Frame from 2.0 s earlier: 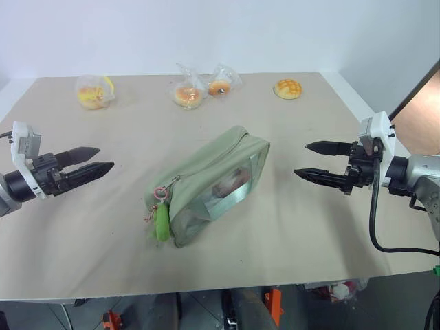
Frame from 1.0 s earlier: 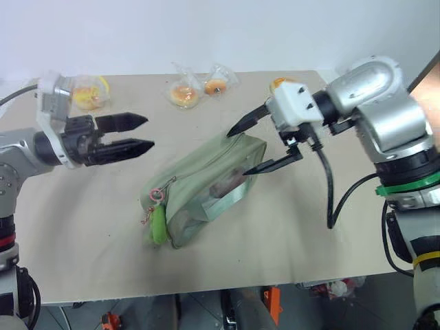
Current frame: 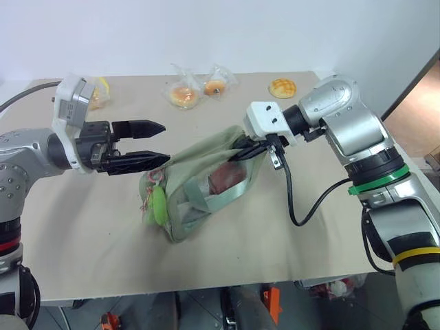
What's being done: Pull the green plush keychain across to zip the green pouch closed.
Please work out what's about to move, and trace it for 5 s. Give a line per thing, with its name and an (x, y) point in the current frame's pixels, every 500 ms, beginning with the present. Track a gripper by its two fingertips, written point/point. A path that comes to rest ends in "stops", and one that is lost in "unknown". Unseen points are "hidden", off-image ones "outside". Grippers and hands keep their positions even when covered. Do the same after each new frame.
green pouch: (203, 182) (236, 137) (223, 155) (217, 143) (213, 149) (218, 155) (213, 154) stops
green plush keychain: (157, 204) (168, 126) (161, 159) (153, 137) (150, 139) (153, 148) (148, 149) stops
left gripper: (166, 129)/(170, 157) (151, 119)/(158, 142) (142, 118)/(150, 140) (141, 120)/(150, 141) (139, 123)/(149, 142) (131, 126)/(140, 143) (118, 145)/(128, 160) (122, 144)/(131, 159) (122, 141)/(132, 156) (116, 140)/(128, 151) (127, 144)/(136, 151)
right gripper: (230, 149)/(228, 160) (258, 113)/(252, 128) (244, 126)/(239, 139) (237, 116)/(231, 129) (240, 108)/(235, 125) (271, 82)/(269, 108) (283, 118)/(278, 139) (271, 146)/(264, 166) (266, 145)/(259, 158) (264, 149)/(259, 154) (264, 149)/(259, 154)

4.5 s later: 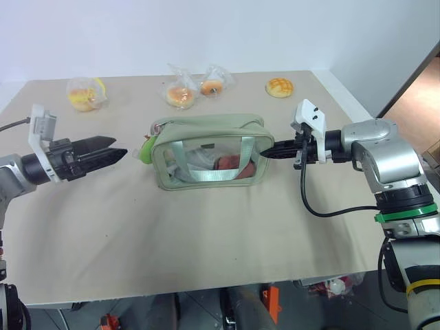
green plush keychain: (148, 149) (148, 147) (148, 145) (155, 127) (172, 121) (190, 115) (198, 111) (192, 113) (186, 115) (187, 117) (187, 119)
left gripper: (116, 140)/(128, 151) (127, 144)/(136, 151) (138, 148)/(143, 152) (151, 133)/(154, 136) (165, 118)/(171, 126) (180, 103)/(187, 117) (183, 102)/(192, 122) (164, 124)/(173, 141) (146, 146)/(153, 160) (153, 140)/(159, 149) (164, 142)/(166, 144)

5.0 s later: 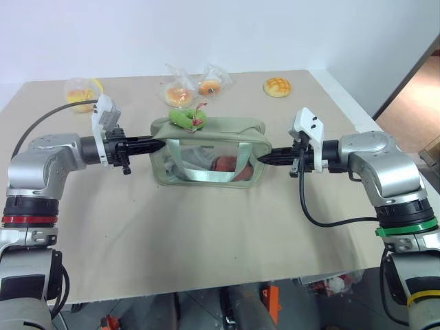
green plush keychain: (187, 119) (187, 119) (187, 119) (187, 118) (187, 115) (207, 112) (244, 122) (264, 134) (276, 144) (276, 160) (269, 150)
left gripper: (164, 142)/(166, 144) (164, 142)/(166, 144) (164, 142)/(166, 144) (164, 142)/(166, 144) (163, 142)/(166, 144) (166, 143)/(168, 145) (168, 144)/(171, 146) (167, 146)/(169, 148) (165, 147)/(168, 149) (165, 148)/(168, 151) (153, 146)/(162, 151)
right gripper: (262, 154)/(257, 159) (236, 134)/(230, 146) (211, 114)/(203, 132) (186, 102)/(178, 126) (184, 111)/(178, 129) (208, 113)/(203, 120) (241, 122)/(237, 129) (261, 133)/(257, 140) (273, 144)/(270, 151) (267, 164)/(265, 168) (265, 146)/(261, 161)

